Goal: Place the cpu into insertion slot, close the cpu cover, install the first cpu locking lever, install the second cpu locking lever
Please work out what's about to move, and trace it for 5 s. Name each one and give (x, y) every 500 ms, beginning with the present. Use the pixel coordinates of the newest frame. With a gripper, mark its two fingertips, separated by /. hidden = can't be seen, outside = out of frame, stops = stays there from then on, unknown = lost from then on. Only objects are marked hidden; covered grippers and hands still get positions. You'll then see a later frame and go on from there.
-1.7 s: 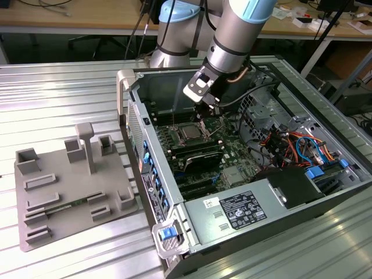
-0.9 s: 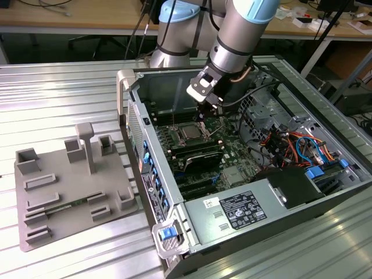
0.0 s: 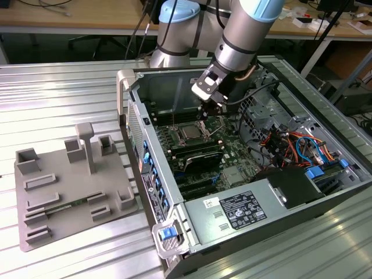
gripper: (203, 117)/(203, 116) (205, 116)/(205, 115) (208, 115)/(208, 114) (209, 114)/(209, 114) (212, 113)/(212, 112) (214, 112)/(214, 112) (217, 111)/(217, 110) (220, 110)/(220, 109) (223, 109)/(223, 109) (227, 109)/(226, 108) (229, 109)/(228, 108)

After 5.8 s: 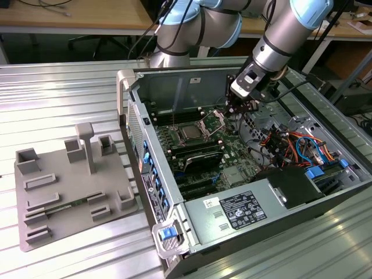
metal CPU socket cover: (212, 123) (211, 122) (209, 122) (206, 122) (201, 122) (198, 124) (197, 125) (195, 127) (194, 129) (192, 131) (192, 131)
gripper: (227, 112)/(227, 111) (226, 112)/(226, 112) (221, 113)/(221, 113) (217, 114)/(216, 114) (209, 115)/(209, 115) (204, 117)/(203, 117) (199, 121)/(199, 120) (195, 123)/(195, 122) (194, 124)/(194, 124) (191, 126)/(191, 126) (189, 128)/(189, 127)

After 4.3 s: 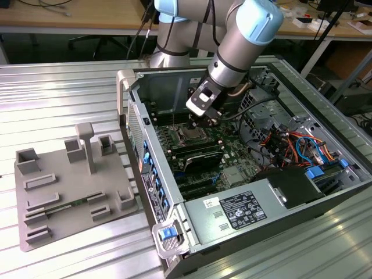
gripper: (192, 126)/(192, 125) (190, 127)/(190, 127) (189, 128)/(189, 128) (188, 129)/(188, 129) (187, 130)/(187, 130) (187, 131)/(187, 131) (188, 129)/(188, 128) (190, 121)/(190, 120) (190, 121)/(190, 120) (196, 120)/(196, 120) (197, 120)/(197, 120)

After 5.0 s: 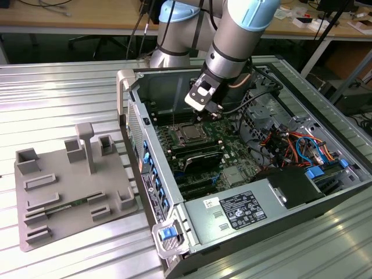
gripper: (197, 120)/(197, 120) (197, 120)/(197, 120) (198, 119)/(197, 118) (194, 118)/(194, 118) (189, 119)/(188, 119) (183, 120)/(183, 119) (175, 119)/(175, 118) (170, 116)/(170, 116) (167, 112)/(167, 112) (168, 114)/(168, 114) (171, 120)/(171, 120)

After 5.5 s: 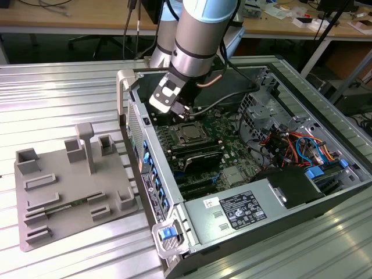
gripper: (174, 122)/(174, 122) (178, 122)/(177, 122) (178, 122)/(177, 122) (177, 122)/(177, 122) (179, 126)/(178, 126) (180, 129)/(180, 129) stops

